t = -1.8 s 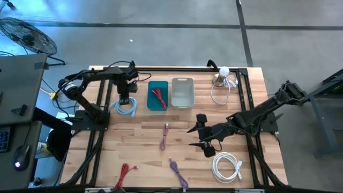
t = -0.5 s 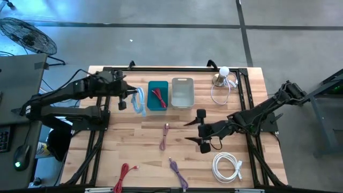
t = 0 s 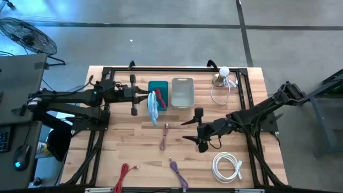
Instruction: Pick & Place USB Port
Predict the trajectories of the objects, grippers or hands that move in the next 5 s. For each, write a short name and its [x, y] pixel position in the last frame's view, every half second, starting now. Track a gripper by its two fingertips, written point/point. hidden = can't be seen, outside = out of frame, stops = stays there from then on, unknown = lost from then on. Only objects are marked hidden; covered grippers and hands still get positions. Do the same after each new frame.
light blue coiled cable: [153, 107] [161, 113] [165, 114] [166, 114] [167, 114] [169, 112] [171, 110] [181, 95] [184, 81] [182, 78] [180, 85]
robot's left gripper: [153, 94]/[153, 95] [163, 99]/[163, 100] [167, 100]/[167, 102] [169, 100]/[169, 101] [170, 101]/[170, 102] [171, 101]/[170, 104] [168, 100]/[168, 106] [163, 106]/[161, 112] [159, 119]/[157, 124] stops
robot's right gripper: [182, 137]/[181, 125] [172, 129]/[173, 118] [171, 130]/[172, 118] [170, 128]/[170, 117] [169, 122]/[169, 120] [169, 121]/[169, 121] [173, 121]/[173, 121] [182, 109]/[182, 109] [183, 92]/[183, 92] [180, 88]/[180, 88] [180, 94]/[180, 94]

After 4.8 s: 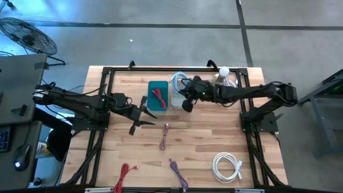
light blue coiled cable: [180, 83] [181, 88] [181, 93] stops
robot's left gripper: [157, 119]/[155, 124] [157, 119]/[155, 125] [157, 119]/[155, 124] [157, 119]/[155, 124] [154, 122]/[152, 126] [153, 122]/[151, 127] [152, 127]/[150, 131] [153, 127]/[151, 132] [156, 118]/[154, 126] [149, 112]/[146, 121] [141, 108]/[139, 117]
robot's right gripper: [178, 92]/[178, 91] [182, 98]/[182, 98] [182, 98]/[182, 97] [181, 99]/[182, 97] [181, 113]/[181, 110] [189, 130]/[189, 127] [192, 136]/[192, 132] [194, 136]/[193, 133] [192, 139]/[191, 136] [183, 139]/[182, 136] [176, 140]/[175, 137]

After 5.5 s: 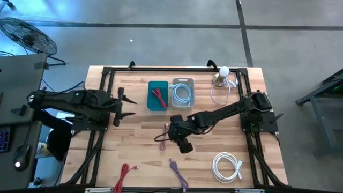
robot's left gripper: [137, 104]/[136, 113] [130, 99]/[130, 108] [133, 100]/[133, 109] [136, 102]/[136, 111] [144, 109]/[144, 118] [155, 119]/[155, 126] [161, 129]/[162, 137] [160, 133]/[163, 140] [163, 134]/[166, 141] [162, 132]/[166, 139] [163, 132]/[166, 137]
robot's right gripper: [173, 142]/[171, 135] [170, 140]/[167, 133] [171, 140]/[167, 133] [171, 142]/[168, 135] [174, 140]/[171, 133] [185, 134]/[182, 126] [194, 137]/[190, 131] [197, 143]/[193, 136] [197, 144]/[193, 138] [197, 145]/[193, 138] [199, 149]/[195, 142]

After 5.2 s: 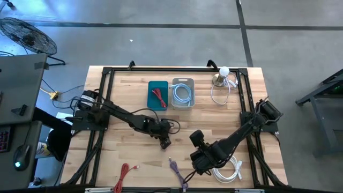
pink USB cable: [165, 137] hidden [168, 131] hidden hidden hidden [159, 86] [160, 91] [161, 93] [162, 95] [162, 97]
robot's left gripper: [166, 135]/[169, 140] [167, 136]/[168, 136] [173, 124]/[173, 124] [157, 98]/[157, 98] [149, 77]/[149, 77] [155, 83]/[155, 83] [160, 84]/[160, 84] [158, 89]/[158, 89] [160, 92]/[160, 92] [159, 91]/[162, 94] [158, 84]/[161, 90]
robot's right gripper: [199, 149]/[195, 142] [200, 152]/[197, 145] [202, 149]/[199, 143] [202, 148]/[200, 140] [198, 143]/[198, 135] [196, 138]/[196, 131] [195, 134]/[195, 127] [198, 140]/[197, 132] [204, 149]/[202, 142] [207, 152]/[206, 145] [204, 147]/[203, 140]

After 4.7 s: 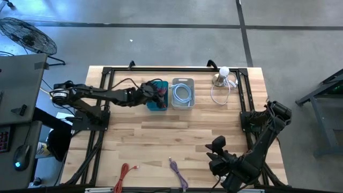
robot's left gripper: [161, 90]/[165, 94] [149, 87]/[151, 93] [136, 99]/[137, 106] [134, 106]/[135, 112] [135, 111]/[134, 118] [135, 112]/[134, 119] [135, 114]/[133, 120] stops
robot's right gripper: [207, 152]/[206, 145] [198, 144]/[197, 137] [183, 145]/[183, 136] [175, 153]/[176, 143] [171, 151]/[174, 143] [172, 162]/[175, 154] [176, 169]/[181, 163] [177, 178]/[182, 173] [175, 178]/[180, 172] [174, 172]/[179, 167] [173, 169]/[179, 164]

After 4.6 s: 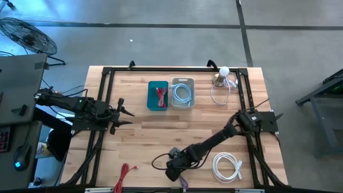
purple USB cable: [178, 174] [178, 174] [178, 174] [180, 173] [172, 157] [169, 141] [162, 132] [153, 128] [148, 127] [143, 126] [142, 125]
robot's left gripper: [134, 116]/[132, 123] [134, 116]/[132, 123] [134, 117]/[132, 123] [134, 117]/[132, 123] [135, 117]/[133, 123] [140, 116]/[139, 123] [148, 118]/[146, 125] [154, 122]/[153, 129] [155, 122]/[153, 129] [155, 122]/[153, 129] [155, 121]/[155, 123]
robot's right gripper: [174, 171]/[179, 166] [173, 169]/[179, 164] [174, 171]/[178, 167] [173, 166]/[174, 166] [168, 152]/[168, 152] [167, 136]/[167, 136] [162, 125]/[162, 124] [153, 123]/[153, 123] [149, 124]/[149, 124] [146, 120]/[146, 120] [145, 120]/[145, 120]

